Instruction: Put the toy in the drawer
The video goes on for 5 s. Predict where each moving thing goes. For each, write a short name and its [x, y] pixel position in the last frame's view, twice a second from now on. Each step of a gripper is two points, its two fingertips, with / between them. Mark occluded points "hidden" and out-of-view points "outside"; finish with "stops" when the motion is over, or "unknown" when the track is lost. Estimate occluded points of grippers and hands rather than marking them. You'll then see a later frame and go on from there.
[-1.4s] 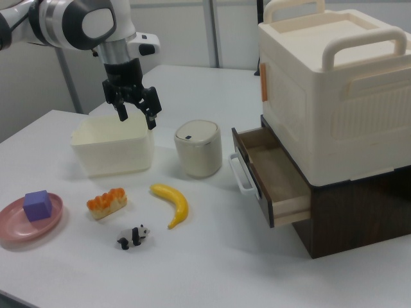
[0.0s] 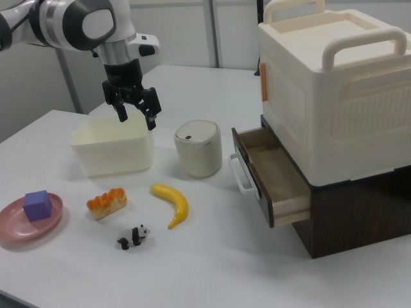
toy panda: [133, 237] [133, 237] [133, 237] [133, 237] [133, 237] [133, 237] [133, 231] [132, 226] [140, 210] [177, 159] [207, 141]
gripper: [152, 129]/[126, 122] [152, 129]/[126, 122] [153, 135]/[127, 127] [141, 167]/[116, 158] [138, 197]/[115, 185] [138, 215]/[118, 201] [143, 240]/[128, 225] [138, 241]/[131, 234] [145, 214]/[138, 209] [184, 152]/[173, 149] [227, 137]/[214, 135]

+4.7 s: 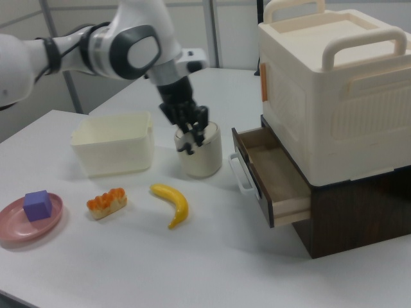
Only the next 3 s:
toy panda: [191, 140] [218, 142] [244, 144] [263, 155] [275, 173] stops
gripper: [202, 141]/[191, 138] [239, 133]/[226, 133] [260, 138]/[246, 141] [276, 141]/[255, 146] [271, 132]/[238, 140] [236, 125]/[206, 127] [189, 128]/[162, 126]

